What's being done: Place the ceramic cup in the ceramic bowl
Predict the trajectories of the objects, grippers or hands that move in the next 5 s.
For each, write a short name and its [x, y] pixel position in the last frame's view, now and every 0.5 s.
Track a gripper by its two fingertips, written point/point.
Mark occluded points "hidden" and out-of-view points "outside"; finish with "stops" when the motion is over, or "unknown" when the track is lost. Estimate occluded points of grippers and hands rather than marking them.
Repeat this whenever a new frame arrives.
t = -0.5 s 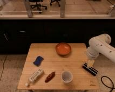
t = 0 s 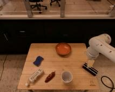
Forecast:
robot's right gripper: [89, 66]/[85, 53] [89, 66]/[85, 53] [89, 66]/[85, 53] [88, 66]/[85, 53] [83, 68]/[79, 54] [81, 69]/[76, 56] [79, 71]/[74, 58] [76, 73]/[71, 60] [75, 76]/[70, 62] [75, 78]/[69, 64] [74, 79]/[69, 66]

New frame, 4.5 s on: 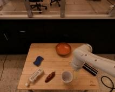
robot's right gripper: [75, 78]/[69, 64] [74, 79]/[69, 66] [73, 81]/[68, 67] [72, 82]/[67, 69] [71, 83]/[66, 69] [69, 81]/[65, 72] [67, 78]/[66, 75] stops

